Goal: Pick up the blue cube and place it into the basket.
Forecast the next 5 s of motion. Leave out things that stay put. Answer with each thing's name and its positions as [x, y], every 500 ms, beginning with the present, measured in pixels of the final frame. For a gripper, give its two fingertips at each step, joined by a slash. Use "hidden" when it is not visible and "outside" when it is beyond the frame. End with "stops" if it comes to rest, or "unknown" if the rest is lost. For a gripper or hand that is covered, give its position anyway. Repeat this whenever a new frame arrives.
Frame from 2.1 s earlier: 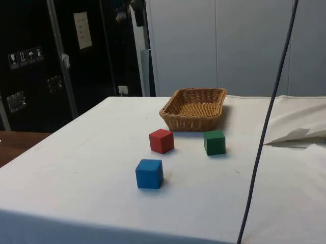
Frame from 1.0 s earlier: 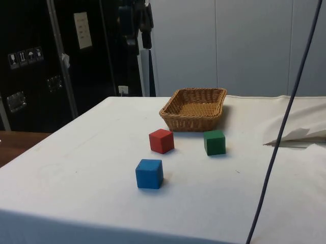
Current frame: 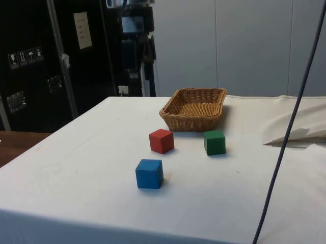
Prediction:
robot gripper: [134, 87]/[149, 79] [137, 108]/[152, 98] [139, 130]/[154, 117] [141, 149]/[156, 135] [139, 159]/[155, 144] [138, 170]/[154, 154] [140, 175]/[155, 157] [143, 177]/[156, 160] [146, 178]/[159, 160] [147, 179]/[158, 162] [149, 180]/[157, 166]

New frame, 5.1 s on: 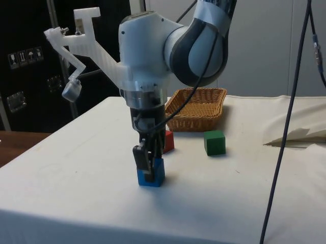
blue cube: [151, 172] [149, 166] [145, 151] [140, 133] [138, 117] [139, 102] [146, 89] [155, 78] [164, 71] [171, 68] [178, 65]
robot gripper: [149, 180]/[157, 166] [147, 174]/[155, 160] [143, 159]/[151, 145] [138, 141]/[147, 129] [135, 124]/[144, 113] [136, 108]/[145, 98] [143, 95]/[152, 85] [153, 84]/[161, 75] [162, 76]/[169, 69] [169, 73]/[176, 65] [176, 69]/[183, 62]

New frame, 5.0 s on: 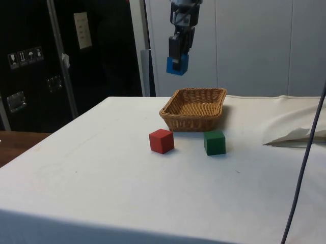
blue cube: [178, 65] [184, 63] [189, 63] [192, 66] [194, 71] [195, 80] [194, 89] [195, 98] [195, 103] [195, 108] [195, 108]
robot gripper: [176, 69]/[183, 62] [182, 68]/[188, 61] [188, 67]/[193, 61] [192, 70]/[197, 64] [194, 76]/[199, 69] [194, 84]/[199, 77] [194, 93]/[198, 86] [195, 103]/[199, 95] [195, 108]/[199, 100] [193, 105]/[201, 98] [189, 95]/[197, 89]

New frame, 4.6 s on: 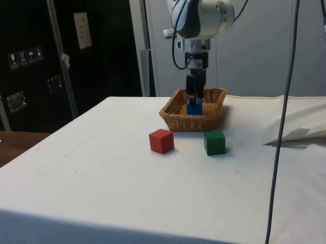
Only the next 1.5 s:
robot gripper: [193, 105]/[201, 98] [188, 93]/[196, 86] [183, 81]/[192, 75] [180, 72]/[188, 67]

